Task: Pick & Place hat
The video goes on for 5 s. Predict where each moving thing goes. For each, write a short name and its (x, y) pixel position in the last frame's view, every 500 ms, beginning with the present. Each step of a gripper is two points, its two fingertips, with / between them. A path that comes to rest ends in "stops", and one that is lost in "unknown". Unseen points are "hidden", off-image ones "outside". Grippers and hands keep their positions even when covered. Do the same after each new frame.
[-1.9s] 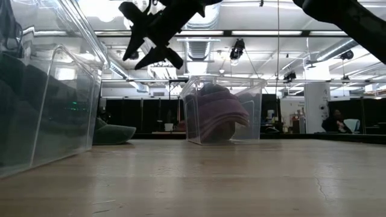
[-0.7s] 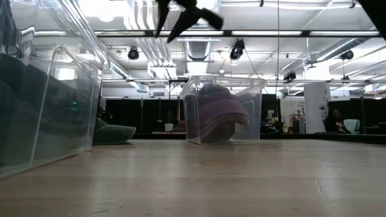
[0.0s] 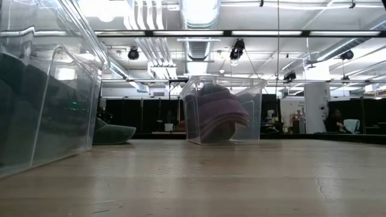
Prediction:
dark green baseball cap: (98, 130) (98, 130) (98, 130) (98, 130) (98, 130) (98, 130) (98, 130) (98, 130) (93, 130) (83, 130) (83, 130)
left gripper: outside (127, 2)/(130, 2) (141, 43)/(145, 44) (140, 73)/(144, 74) (131, 92)/(135, 93) (127, 100)/(135, 101) (124, 108)/(135, 108) (123, 118)/(134, 118) (108, 128)/(124, 131) (100, 127)/(114, 132) (107, 125)/(121, 130)

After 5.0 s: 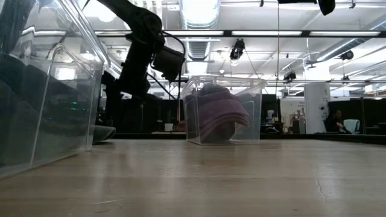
clear plastic bin with purple caps: (223, 110) (223, 110) (223, 110) (226, 110) (226, 110) (227, 110) (227, 110) (227, 110) (230, 110) (232, 110) (234, 110)
left gripper: (107, 125)/(121, 130) (100, 129)/(112, 134) (101, 127)/(113, 132) (101, 127)/(113, 132) (101, 127)/(111, 133) (99, 127)/(109, 132) (97, 126)/(107, 132) (95, 126)/(106, 132) (95, 127)/(106, 133) (96, 127)/(107, 134) (91, 129)/(99, 140)

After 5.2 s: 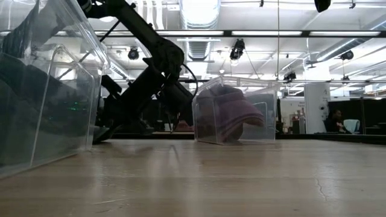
dark green baseball cap: (81, 130) (81, 130) (81, 130) (81, 129) (80, 128) (79, 127) (78, 122) (95, 116) (131, 90) (153, 46) (164, 22)
left gripper: (88, 130)/(95, 142) (87, 130)/(94, 142) (86, 129)/(93, 142) (86, 129)/(93, 142) (89, 136)/(92, 142) (88, 137)/(90, 141) (87, 131)/(90, 135) (104, 105)/(107, 107) (131, 39)/(135, 39) outside outside

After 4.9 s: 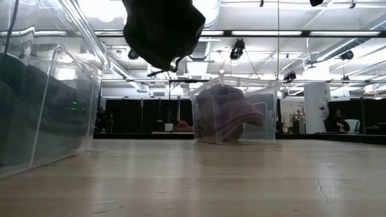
dark green baseball cap: (164, 26) (166, 4) (165, 0) (169, 0) (161, 9) (154, 11) (154, 0) stops

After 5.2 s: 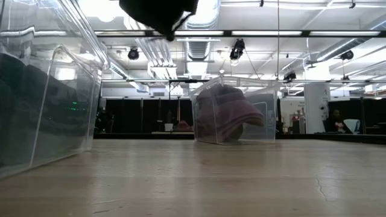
dark green baseball cap: (158, 0) (160, 0) (159, 0) (163, 0) (164, 0) (154, 0) hidden (27, 0) (36, 11) (46, 20) (53, 26)

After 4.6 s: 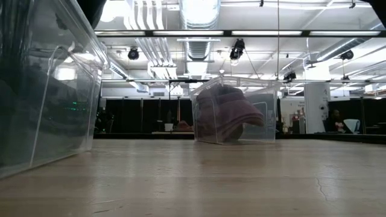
dark green baseball cap: (48, 21) (54, 27) (57, 29) (61, 32) (62, 33) (62, 33) (62, 33) (62, 32) (66, 29) stops

